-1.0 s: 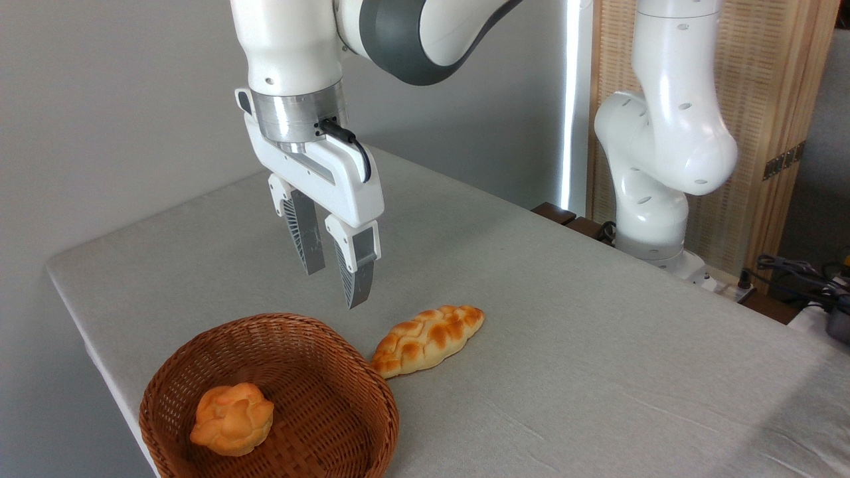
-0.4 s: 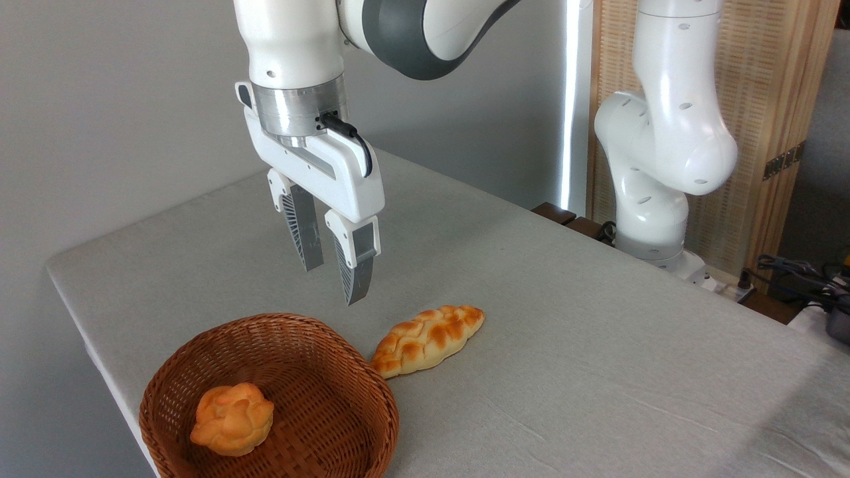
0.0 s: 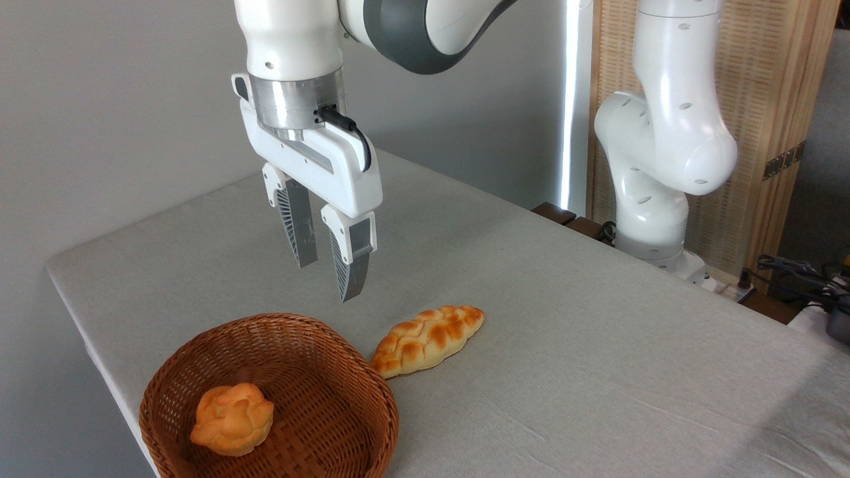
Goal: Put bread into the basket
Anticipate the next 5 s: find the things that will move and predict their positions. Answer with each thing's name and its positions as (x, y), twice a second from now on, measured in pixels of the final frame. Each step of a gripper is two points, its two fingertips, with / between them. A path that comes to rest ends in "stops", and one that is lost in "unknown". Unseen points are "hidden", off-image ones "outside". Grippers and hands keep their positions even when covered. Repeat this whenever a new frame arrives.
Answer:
long braided bread: (426, 340) (426, 340) (426, 340) (426, 340) (426, 340) (426, 340) (426, 340) (426, 340) (408, 336) (363, 325) (318, 315)
robot gripper: (307, 266)/(351, 299) (307, 267)/(351, 301) (309, 272)/(359, 307) (309, 272)/(359, 307) (324, 278)/(372, 314) (388, 305)/(428, 344) (406, 322)/(442, 357) (407, 331)/(439, 360) (393, 329)/(420, 355) (353, 317)/(377, 345) (312, 305)/(333, 334)

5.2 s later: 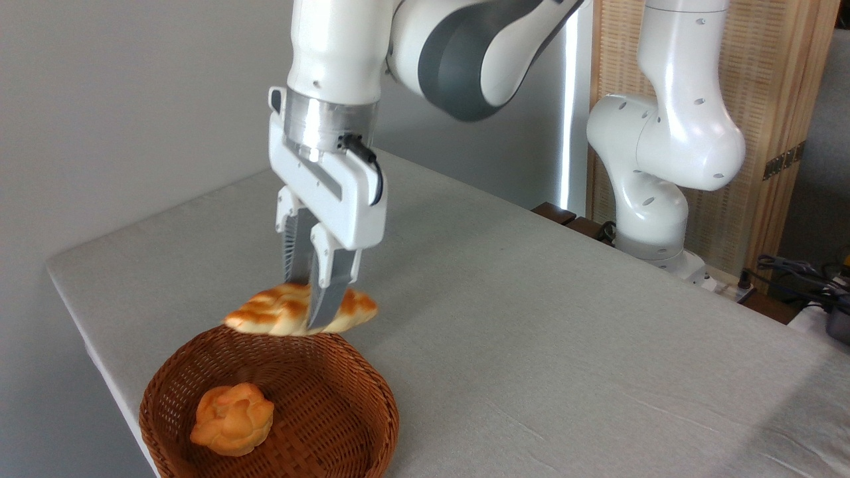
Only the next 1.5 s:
long braided bread: (300, 311) (253, 352) (252, 383) (260, 413)
robot gripper: (296, 300)/(316, 329) (251, 336)/(272, 372) (242, 341)/(267, 387) (239, 343)/(268, 390)

